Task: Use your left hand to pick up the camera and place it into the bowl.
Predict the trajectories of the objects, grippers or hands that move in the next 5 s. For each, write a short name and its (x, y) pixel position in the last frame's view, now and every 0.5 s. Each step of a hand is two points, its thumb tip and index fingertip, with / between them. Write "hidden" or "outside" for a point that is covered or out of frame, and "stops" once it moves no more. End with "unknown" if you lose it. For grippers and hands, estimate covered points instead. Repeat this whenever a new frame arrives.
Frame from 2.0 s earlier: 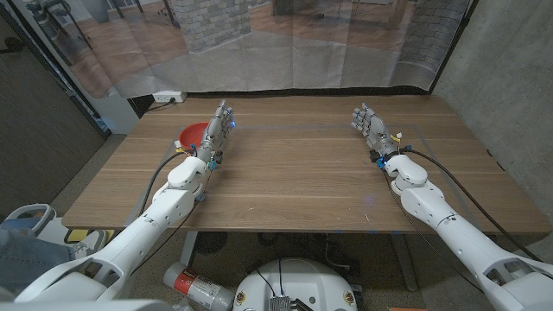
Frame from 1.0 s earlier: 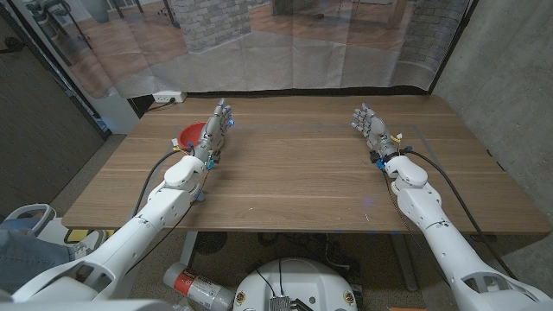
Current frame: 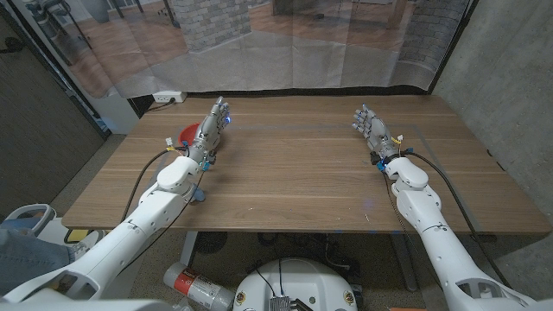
left robot hand: (226, 104)/(221, 97) (223, 103)/(217, 97) (222, 102)/(216, 98) (221, 102)/(215, 98) (218, 103)/(212, 100) (215, 104)/(209, 102) (212, 104)/(204, 104) (207, 105)/(199, 106) (204, 105)/(195, 109) (200, 108)/(193, 112) (196, 111)/(189, 114)

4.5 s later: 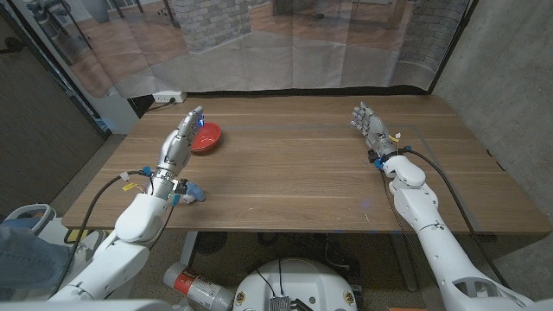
left robot hand: (200, 108)/(193, 112) (196, 111)/(189, 114) (191, 114)/(186, 115) (187, 117)/(183, 117) (183, 123)/(183, 117) (179, 130)/(180, 119) (174, 136)/(172, 123) (172, 139)/(168, 125) (175, 142)/(167, 126) (180, 144)/(167, 128) (184, 148)/(169, 129)

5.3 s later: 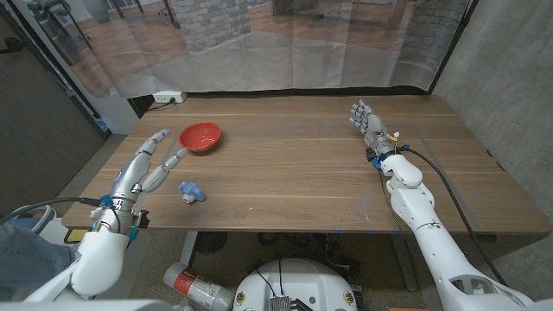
left robot hand: (186, 150)/(168, 130) (189, 154)/(168, 132) (191, 157)/(169, 134) (190, 161)/(169, 137) (190, 164)/(168, 139) (191, 167)/(169, 142) (195, 171)/(173, 144) (200, 175)/(178, 147) (200, 178)/(180, 149) (203, 181)/(183, 153) (207, 184)/(188, 159)

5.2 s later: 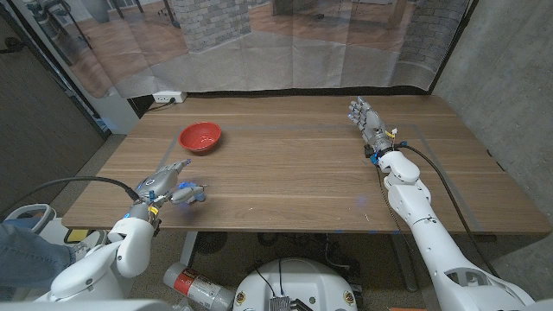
left robot hand: (208, 186)/(190, 161) (210, 189)/(193, 164) (211, 192)/(196, 167) (212, 194)/(198, 171) (212, 196)/(200, 176) (209, 196)/(202, 181) (206, 196)/(204, 186) (203, 197)/(202, 188) (202, 196)/(200, 185) (203, 195)/(200, 183) (201, 191)/(200, 180)

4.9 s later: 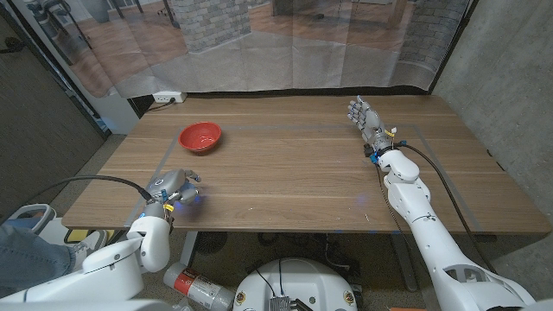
small blue toy camera: (184, 187) (181, 182) (179, 176) (176, 170) (173, 165) (169, 159) (166, 152) (162, 145) (160, 139) (164, 132) (168, 125)
left robot hand: (201, 192)/(200, 181) (201, 187)/(200, 175) (199, 180)/(198, 169) (197, 174)/(196, 164) (194, 168)/(192, 158) (191, 162)/(189, 152) (187, 156)/(185, 146) (183, 149)/(181, 140) (180, 142)/(179, 133) (184, 135)/(182, 127) (187, 128)/(185, 121)

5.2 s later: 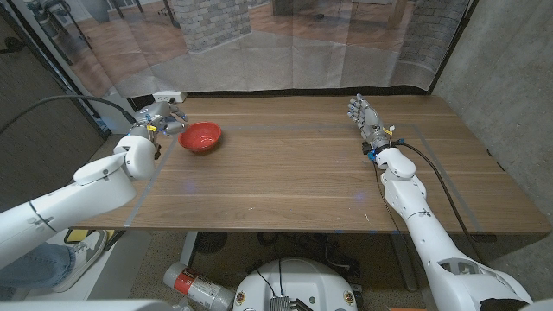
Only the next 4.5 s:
small blue toy camera: (169, 122) (173, 119) (174, 119) (176, 118) (178, 118) (184, 121) (189, 124) (194, 127) stops
left robot hand: (188, 125)/(187, 119) (191, 123)/(190, 117) (192, 122)/(191, 117) (192, 122)/(192, 116) (194, 122)/(194, 116) (199, 126)/(199, 119) (203, 129)/(203, 122) (208, 131)/(208, 125) stops

